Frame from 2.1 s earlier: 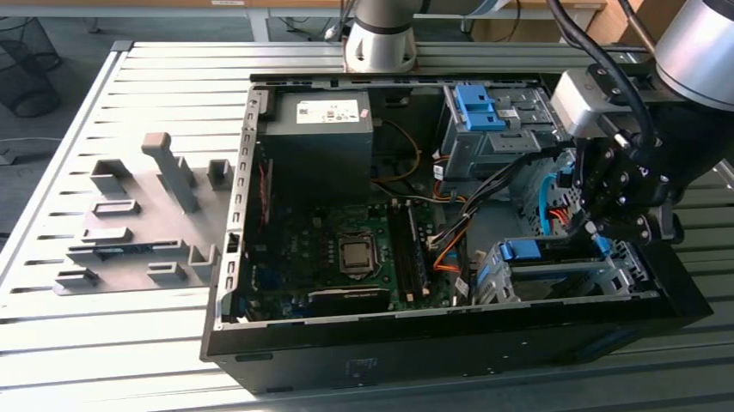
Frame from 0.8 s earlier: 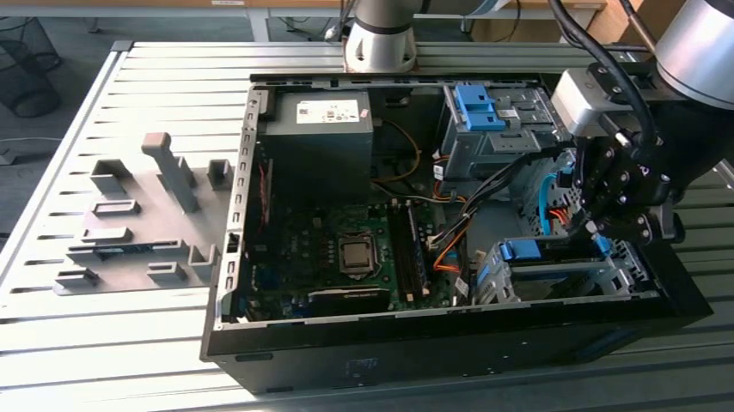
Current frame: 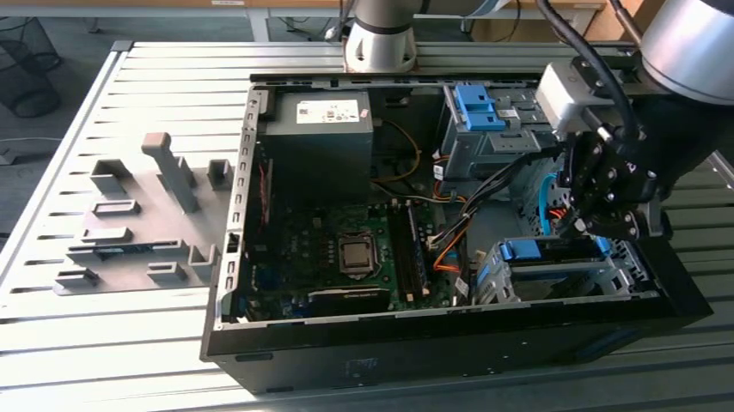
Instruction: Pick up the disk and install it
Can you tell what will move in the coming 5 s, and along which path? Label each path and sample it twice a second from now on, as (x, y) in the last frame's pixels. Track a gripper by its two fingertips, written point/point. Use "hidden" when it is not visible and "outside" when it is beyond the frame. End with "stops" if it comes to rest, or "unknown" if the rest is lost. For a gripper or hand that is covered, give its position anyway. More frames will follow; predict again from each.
gripper: (573, 229)/(573, 230) (582, 215)/(582, 216) (587, 204)/(587, 204) (575, 204)/(575, 204) (575, 194)/(576, 194) (571, 183)/(571, 184) (568, 174)/(568, 174) (567, 169)/(568, 170) (567, 171)/(568, 172) (570, 168)/(570, 168) (570, 166)/(571, 167)

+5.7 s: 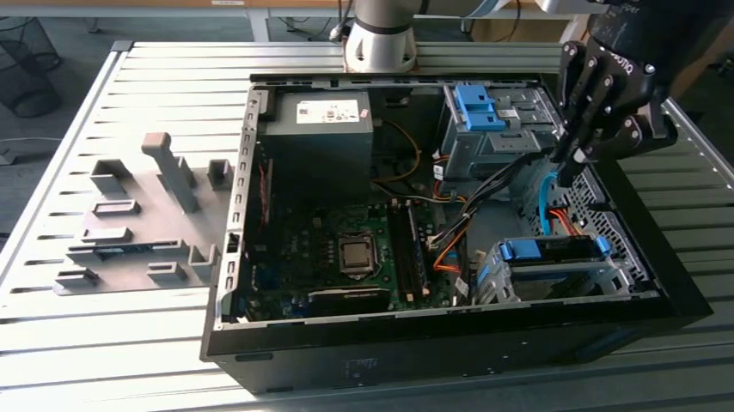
gripper: (565, 160)/(571, 171) (562, 161)/(571, 177) (560, 166)/(570, 181) (562, 172)/(571, 187) (565, 183)/(568, 187) (564, 185)/(566, 190) (563, 190)/(566, 194) (563, 193)/(566, 198) (564, 198)/(566, 203) (564, 207)/(567, 212) (564, 211)/(566, 216)

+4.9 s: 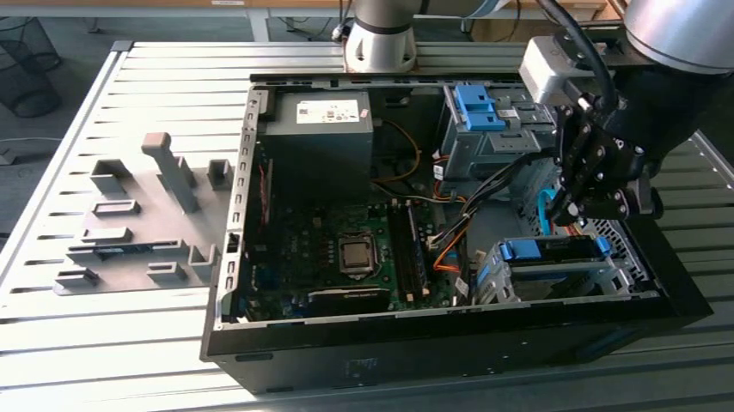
gripper: (564, 211)/(567, 216) (561, 208)/(563, 213) (560, 211)/(562, 216) (561, 221)/(563, 226) (561, 223)/(563, 228) (559, 223)/(561, 228) (561, 227)/(563, 232) stops

